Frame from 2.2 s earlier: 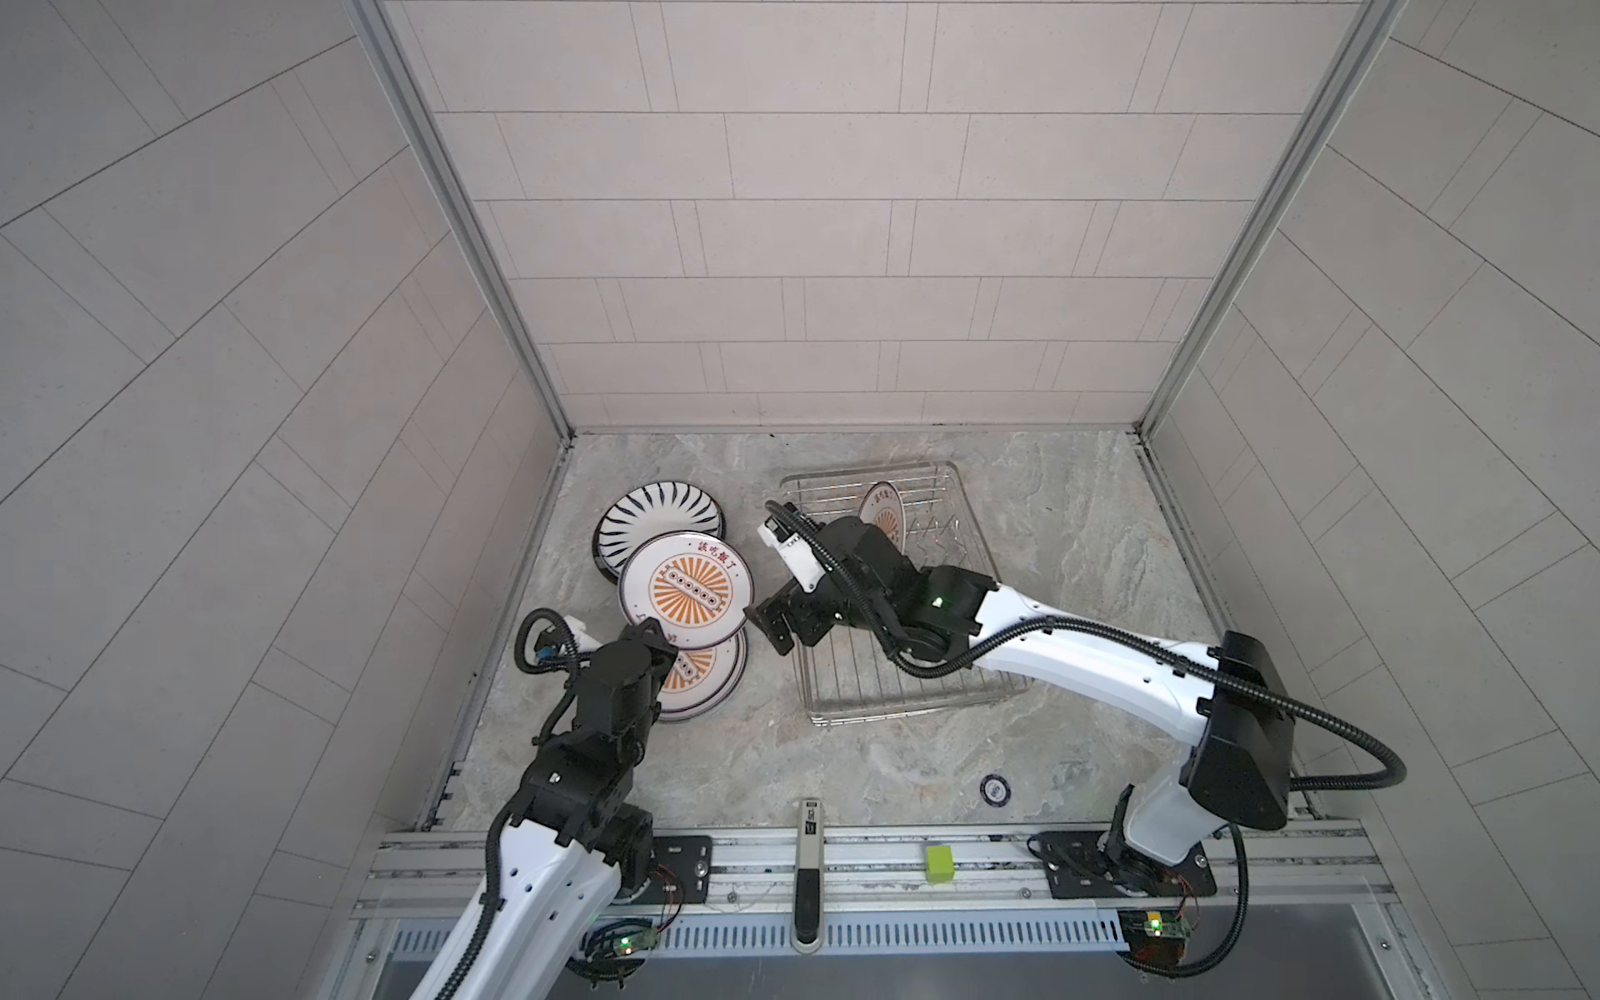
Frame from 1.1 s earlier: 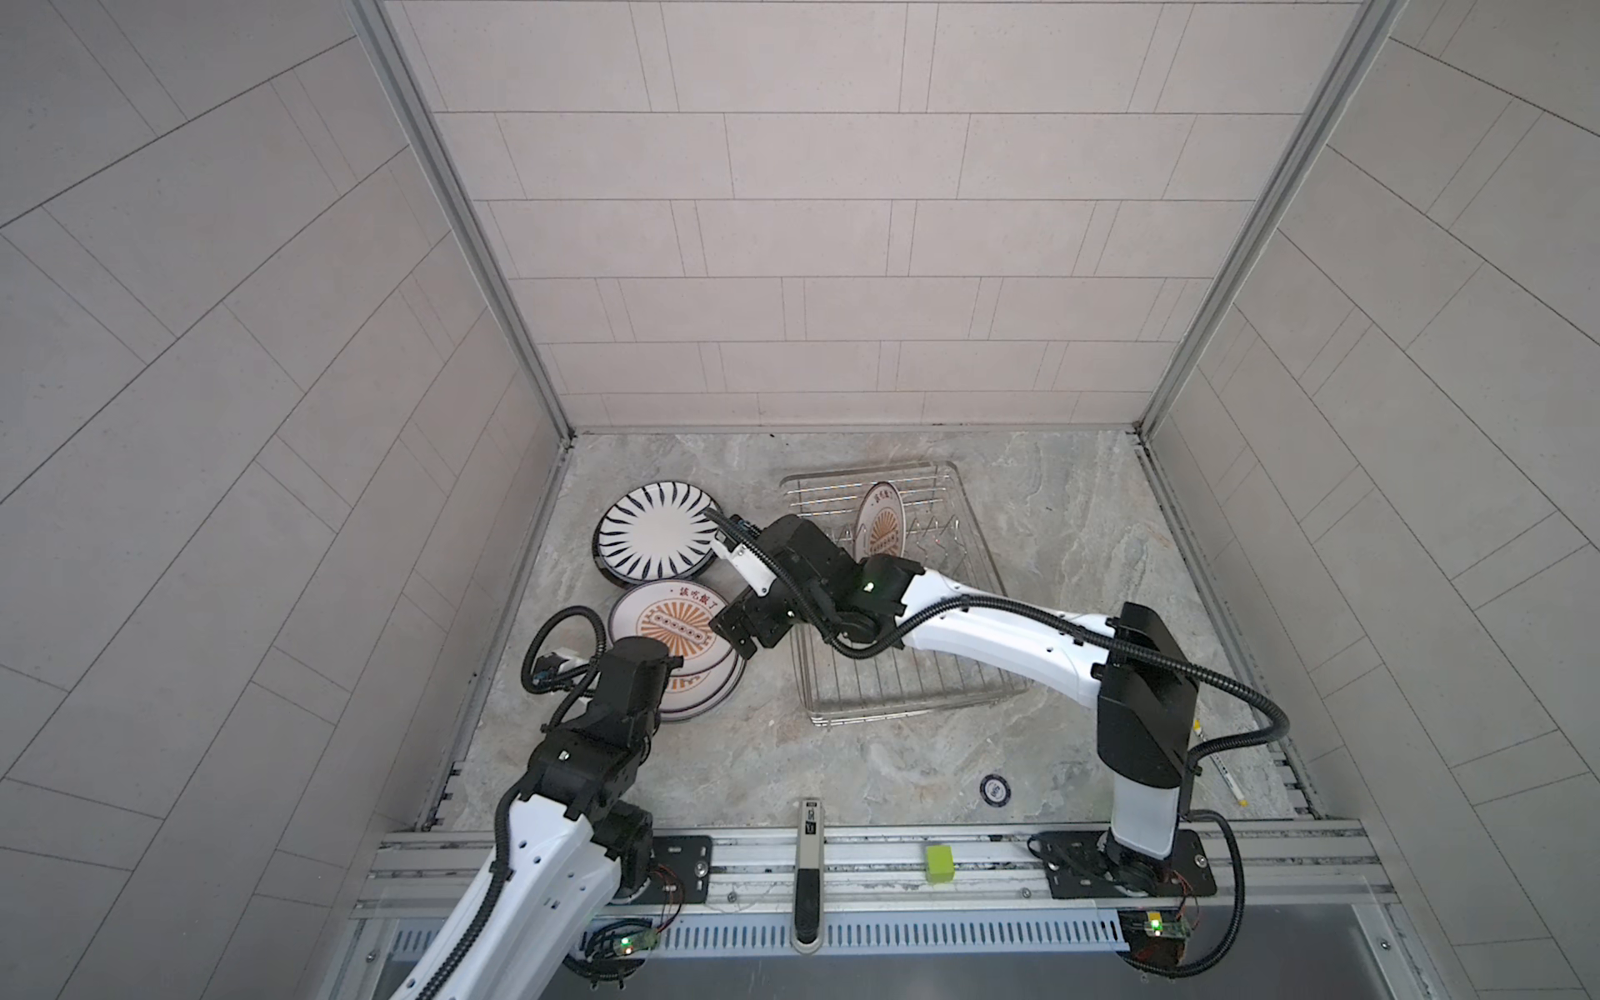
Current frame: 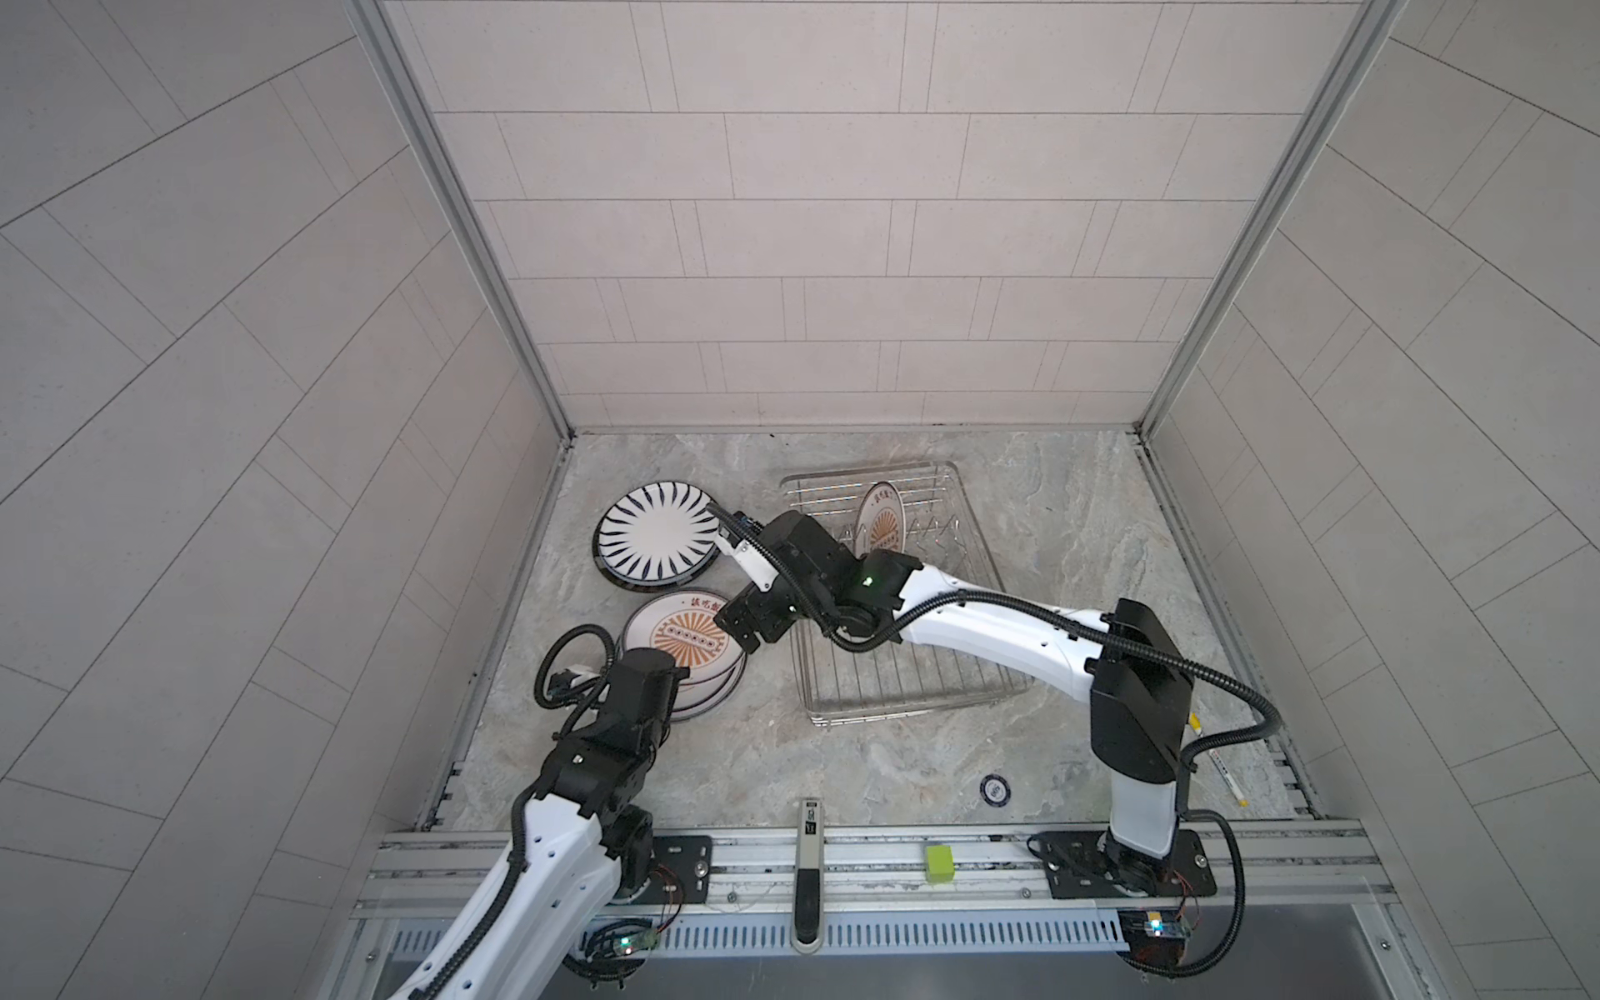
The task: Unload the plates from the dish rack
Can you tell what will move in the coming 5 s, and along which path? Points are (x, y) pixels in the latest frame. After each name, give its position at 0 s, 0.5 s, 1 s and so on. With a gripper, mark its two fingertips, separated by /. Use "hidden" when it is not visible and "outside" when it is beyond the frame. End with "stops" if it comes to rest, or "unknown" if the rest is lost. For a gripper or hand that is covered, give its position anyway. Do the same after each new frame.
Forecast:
left gripper: (650, 667)/(655, 677) (650, 675)/(655, 685) (649, 675)/(654, 685) (648, 675)/(653, 685) (645, 670)/(652, 685) (640, 661)/(652, 683) (635, 655)/(648, 677) (640, 612)/(657, 640) (692, 577)/(708, 612) (770, 556)/(738, 575) (828, 556)/(780, 560)
right gripper: (715, 620)/(748, 652) (715, 620)/(748, 652) (713, 625)/(745, 656) (710, 630)/(743, 660) (710, 630)/(743, 660) (712, 630)/(745, 660) (715, 630)/(748, 662) (750, 615)/(785, 655) (837, 562)/(865, 615) (897, 529)/(912, 580) (910, 510)/(919, 557)

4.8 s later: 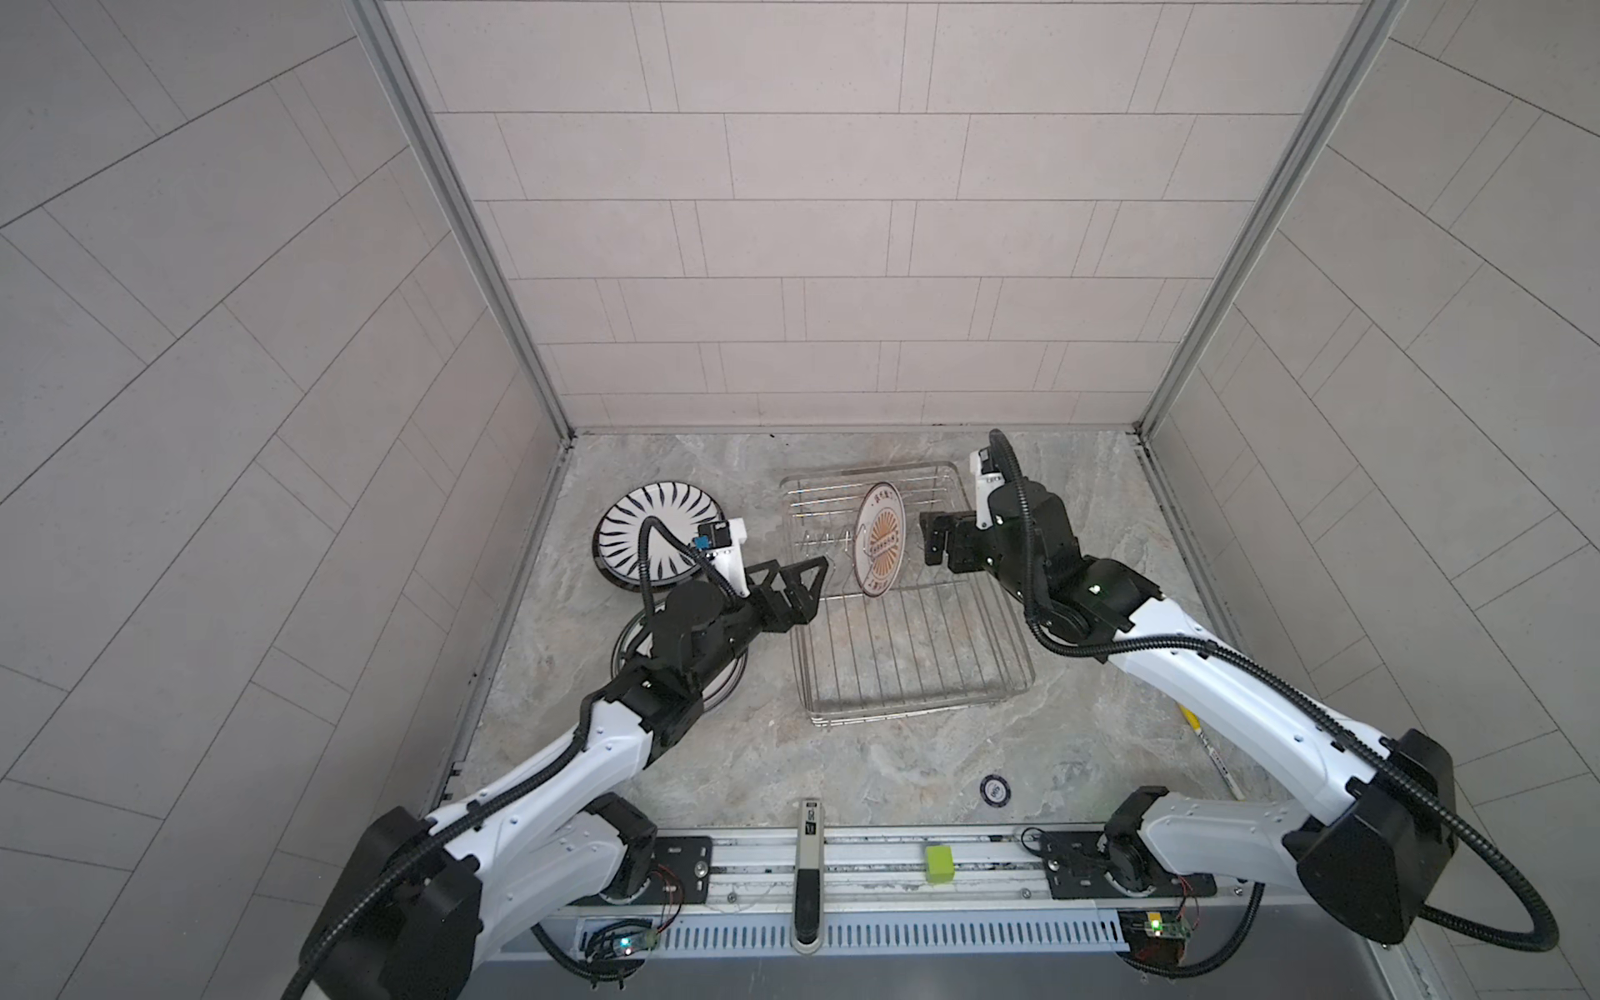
white plate with orange sunburst: (880, 537) (880, 537) (880, 537) (880, 537) (881, 537) (885, 534) (895, 532) (910, 529) (921, 532) (894, 545) (874, 548)
left gripper: (825, 557)/(777, 562) (835, 553)/(784, 554) (837, 556)/(787, 559) (842, 560)/(792, 562) (842, 560)/(792, 562) (838, 561)/(791, 564) (831, 565)/(784, 568) (826, 567)/(778, 569) (825, 569)/(778, 571) (842, 575)/(801, 575) (834, 560)/(822, 575)
right gripper: (920, 515)/(930, 562) (889, 500)/(897, 546) (868, 501)/(884, 538) (863, 509)/(885, 535) (869, 518)/(883, 531) (878, 522)/(888, 527) (896, 522)/(905, 528) (923, 521)/(928, 529) (953, 522)/(956, 532) (937, 515)/(942, 525) (919, 518)/(924, 528)

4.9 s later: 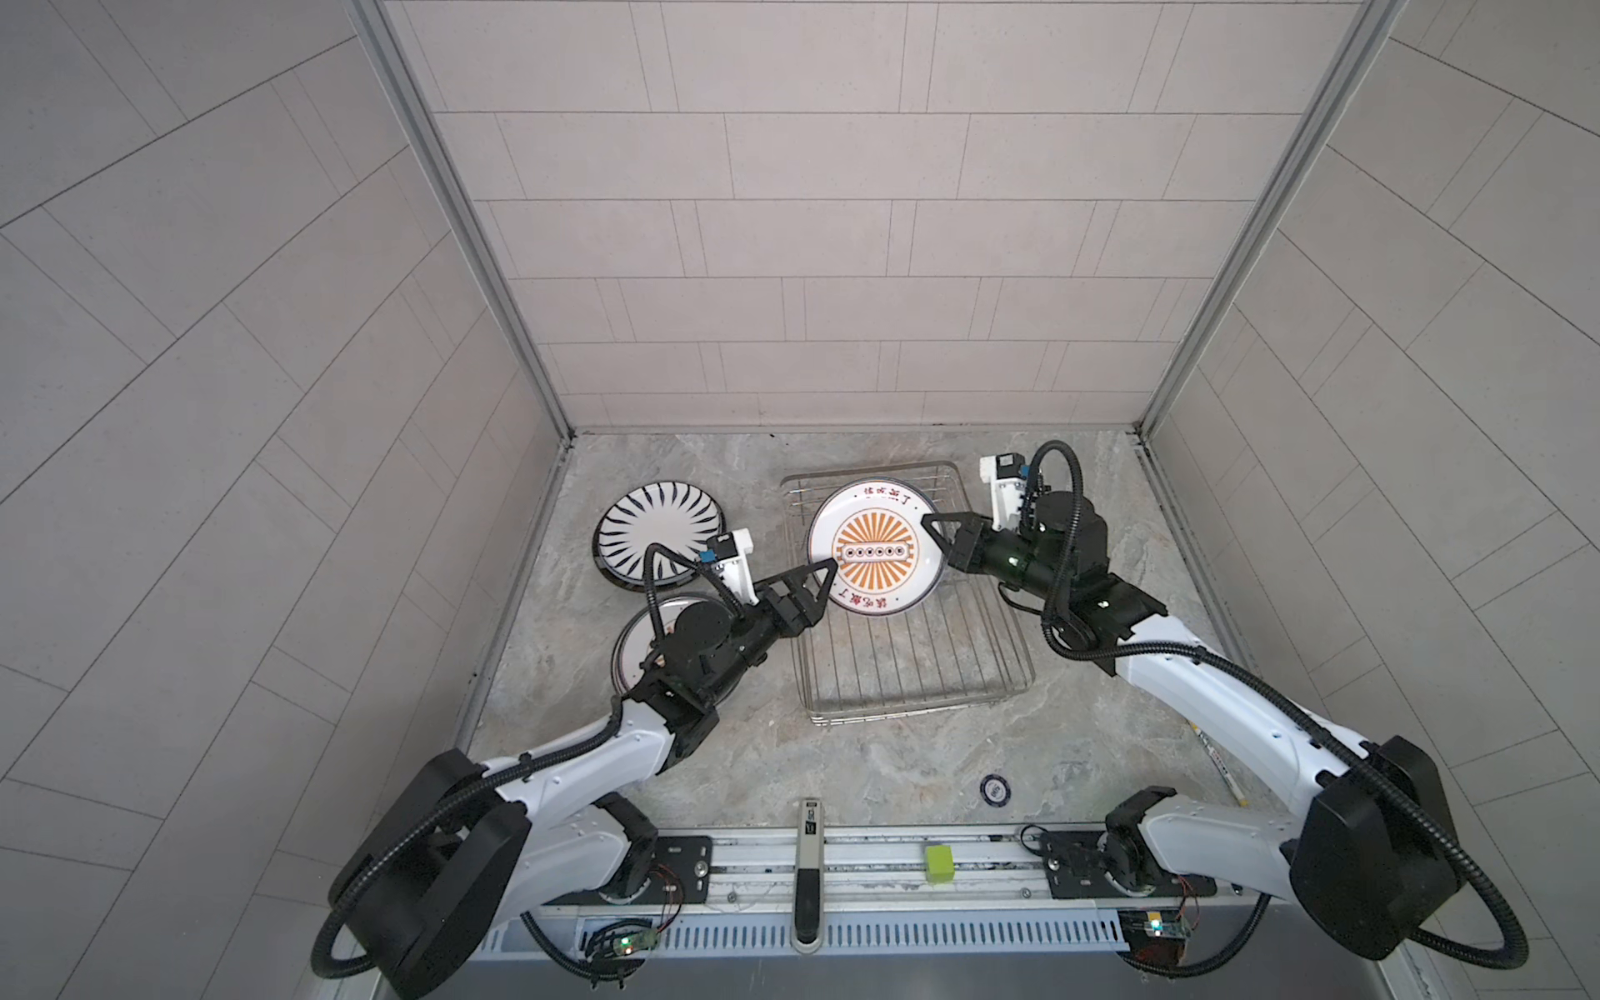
white plate with orange sunburst: (875, 547) (867, 549) (859, 551) (855, 554) (858, 555) (843, 551) (806, 554) (759, 559) (696, 584) (673, 604) (673, 628)
left gripper: (835, 560)/(823, 575) (825, 563)/(816, 575) (816, 565)/(810, 575) (809, 568)/(806, 576) (810, 568)/(808, 575) (797, 566)/(795, 575) (763, 571)/(762, 581) (718, 579)/(721, 589) (660, 608)/(665, 618) (640, 629)/(645, 639) (640, 650)/(645, 660)
right gripper: (920, 517)/(925, 527) (912, 519)/(917, 529) (904, 521)/(909, 531) (896, 525)/(902, 535) (883, 535)/(909, 556) (907, 539)/(938, 580) (945, 542)/(971, 593) (989, 545)/(1005, 601) (965, 558)/(986, 613) (855, 616)/(894, 662) (785, 649)/(830, 688)

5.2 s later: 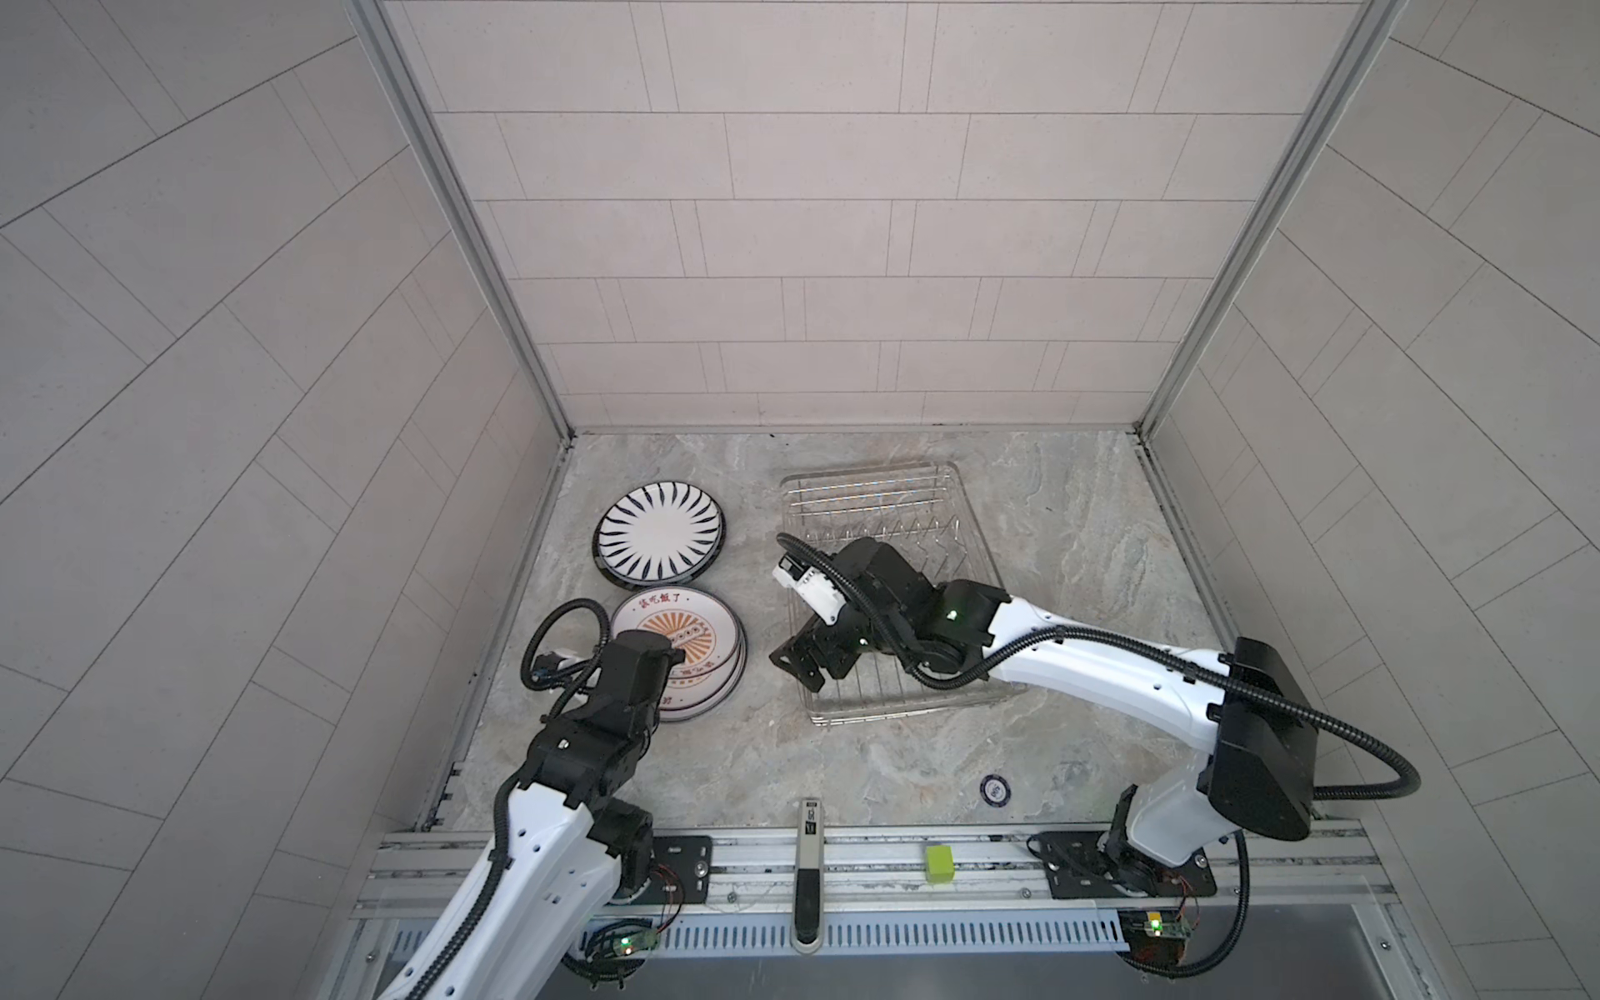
left gripper: (643, 657)/(648, 667) (650, 667)/(655, 677) (640, 657)/(648, 672) (630, 646)/(642, 666) (620, 635)/(635, 660) (585, 623)/(603, 643) (550, 610)/(571, 626) (572, 609)/(610, 612) (608, 610)/(666, 600) (617, 587)/(682, 574) (617, 575)/(685, 562)
right gripper: (770, 655)/(815, 692) (757, 667)/(800, 700) (767, 653)/(809, 688) (777, 639)/(818, 677) (788, 625)/(828, 665) (910, 600)/(959, 624) (1033, 575)/(1091, 583) (1043, 573)/(1105, 576) (1026, 577)/(1091, 577) stops

